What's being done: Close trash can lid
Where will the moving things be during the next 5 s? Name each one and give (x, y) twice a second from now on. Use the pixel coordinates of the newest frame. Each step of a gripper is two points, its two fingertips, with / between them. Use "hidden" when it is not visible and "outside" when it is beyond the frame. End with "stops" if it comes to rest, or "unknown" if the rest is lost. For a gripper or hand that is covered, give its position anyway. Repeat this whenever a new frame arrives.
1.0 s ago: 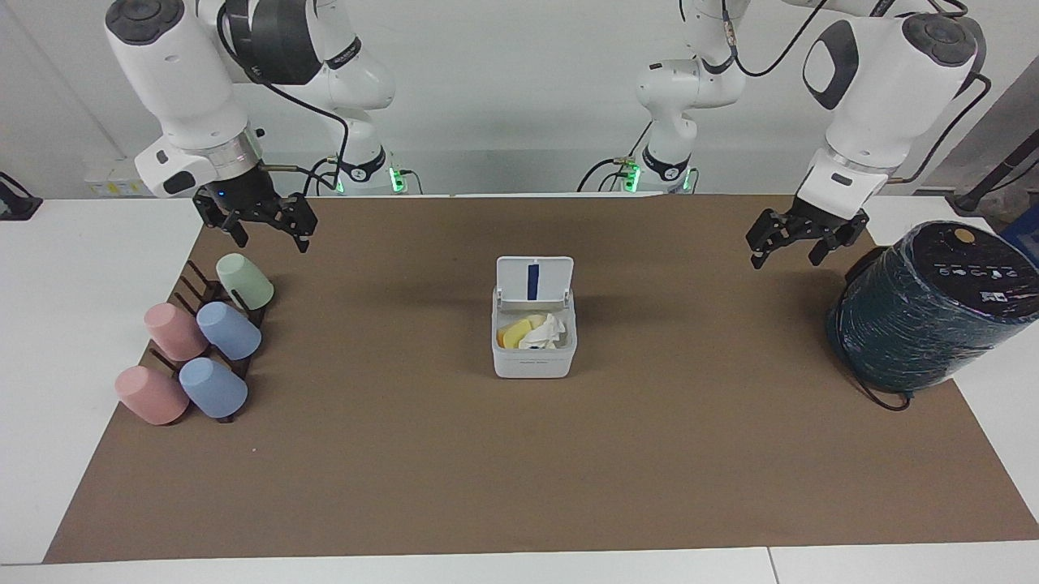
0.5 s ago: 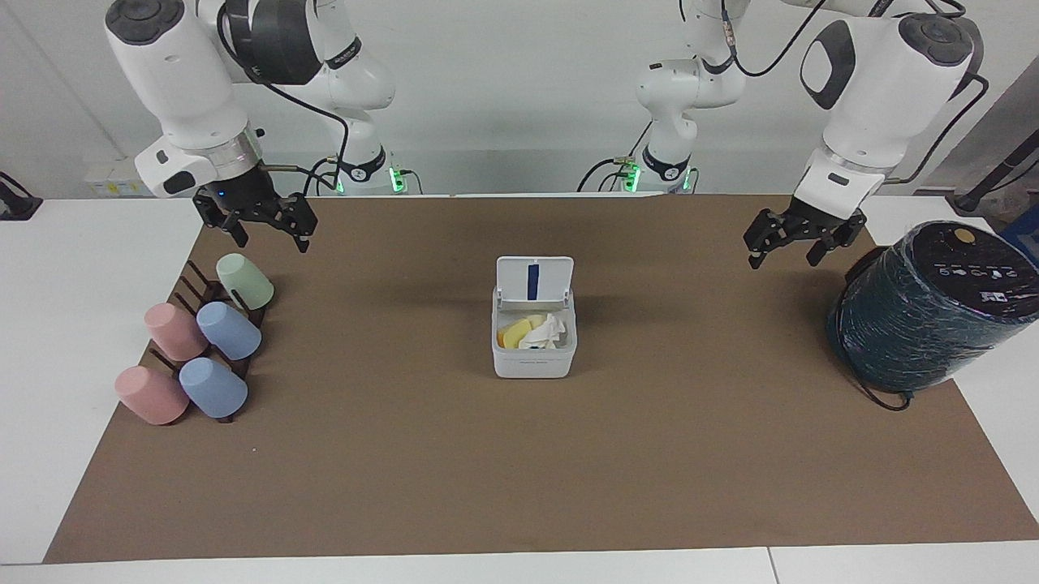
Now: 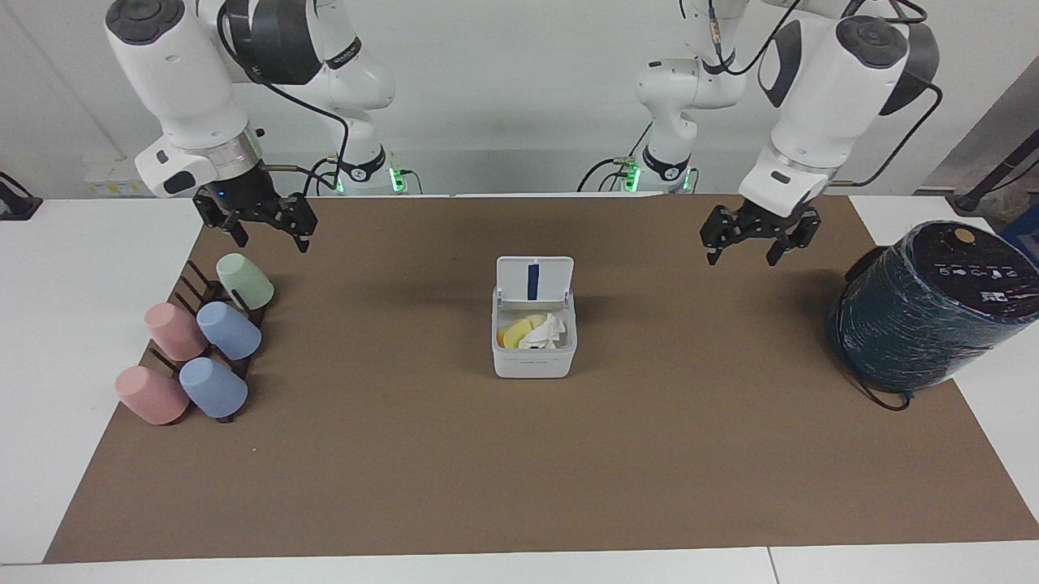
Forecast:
white trash can lid: (534, 279) (534, 279) (534, 279) (534, 281) (534, 293) (534, 305) (534, 316) stops
robot's left gripper: (715, 261)/(770, 260) (603, 238)/(648, 236) (553, 230)/(571, 229) (533, 249)/(538, 249) (543, 292)/(547, 293) (539, 314)/(542, 314) (536, 340)/(539, 340) (534, 342)/(541, 342) (586, 325)/(598, 323) (706, 309)/(723, 307) (779, 255)/(826, 251)

